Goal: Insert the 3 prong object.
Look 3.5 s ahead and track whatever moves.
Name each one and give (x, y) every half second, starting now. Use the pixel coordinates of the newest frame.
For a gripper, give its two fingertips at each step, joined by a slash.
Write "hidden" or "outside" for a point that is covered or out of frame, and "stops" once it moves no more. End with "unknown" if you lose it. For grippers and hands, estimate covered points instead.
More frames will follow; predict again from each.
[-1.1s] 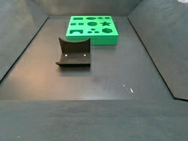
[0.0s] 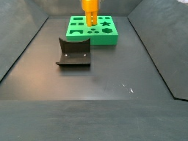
orange three-prong object: (90, 11) (91, 16) (93, 19) (93, 19) (93, 19) (93, 20) (93, 24) (93, 28)
robot gripper: (82, 7)/(99, 9) (85, 12)/(99, 15) (87, 15)/(100, 18) (89, 16)/(100, 19) (90, 15)/(100, 19) (90, 17)/(100, 21) (91, 21)/(100, 25) (91, 25)/(99, 29)

